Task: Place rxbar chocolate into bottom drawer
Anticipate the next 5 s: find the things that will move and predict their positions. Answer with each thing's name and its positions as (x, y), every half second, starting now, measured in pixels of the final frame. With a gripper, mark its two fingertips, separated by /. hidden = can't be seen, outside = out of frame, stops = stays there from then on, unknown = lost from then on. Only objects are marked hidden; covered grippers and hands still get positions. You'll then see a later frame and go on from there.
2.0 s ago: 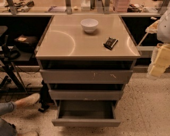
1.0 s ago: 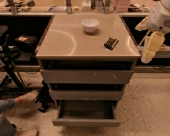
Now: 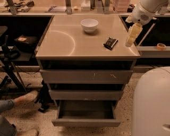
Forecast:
robot gripper: (128, 46)/(127, 41) (127, 45)/(126, 40) (129, 42)/(129, 39) (130, 41)/(130, 38) (131, 40)/(131, 37) (123, 45)/(124, 41) (114, 49)/(116, 44) (114, 50)/(115, 44) (112, 50)/(113, 45) (111, 50)/(112, 45) (108, 50)/(109, 44)

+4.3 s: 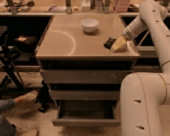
robot gripper: (112, 51)/(113, 45) (109, 50)/(110, 44) (106, 49)/(108, 43) (105, 47)/(107, 42) (107, 43)/(109, 39) (107, 44)/(109, 40) (107, 49)/(109, 43) (106, 50)/(109, 43) (106, 50)/(108, 44) (106, 49)/(108, 44) (107, 47)/(108, 43)

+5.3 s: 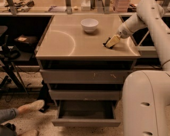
black rxbar chocolate bar: (110, 43) (131, 33) (151, 22) (154, 17) (156, 28) (158, 47) (152, 61) (144, 68) (131, 79) (113, 92) (102, 100)
robot gripper: (107, 46)/(108, 43) (126, 37)/(127, 33) (144, 28)/(145, 23) (147, 23)/(149, 18) (149, 33)/(152, 27) (151, 52)/(157, 44) (145, 66)/(153, 56) (138, 73)/(147, 60) (124, 84)/(133, 72) (107, 97)/(115, 85) (97, 106)/(104, 94)

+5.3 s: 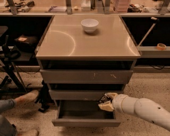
black rxbar chocolate bar: (104, 100) (109, 98) (109, 99) (108, 101) (109, 104) (109, 106) (107, 108) (105, 109) (105, 109) (103, 111) (103, 111)
robot gripper: (99, 105)/(106, 95) (104, 101)/(111, 92) (103, 102)/(111, 94) (103, 104)/(111, 96) (104, 106)/(111, 100) (104, 107)/(111, 102) (103, 109)/(110, 104) (101, 109)/(108, 105) (101, 109)/(108, 105) (100, 112)/(106, 107) (100, 112)/(106, 107)

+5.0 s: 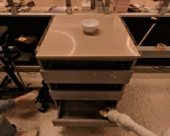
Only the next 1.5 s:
robot gripper: (100, 112)/(106, 107) (100, 111)/(106, 107) (99, 112)/(109, 107) (97, 112)/(112, 106)

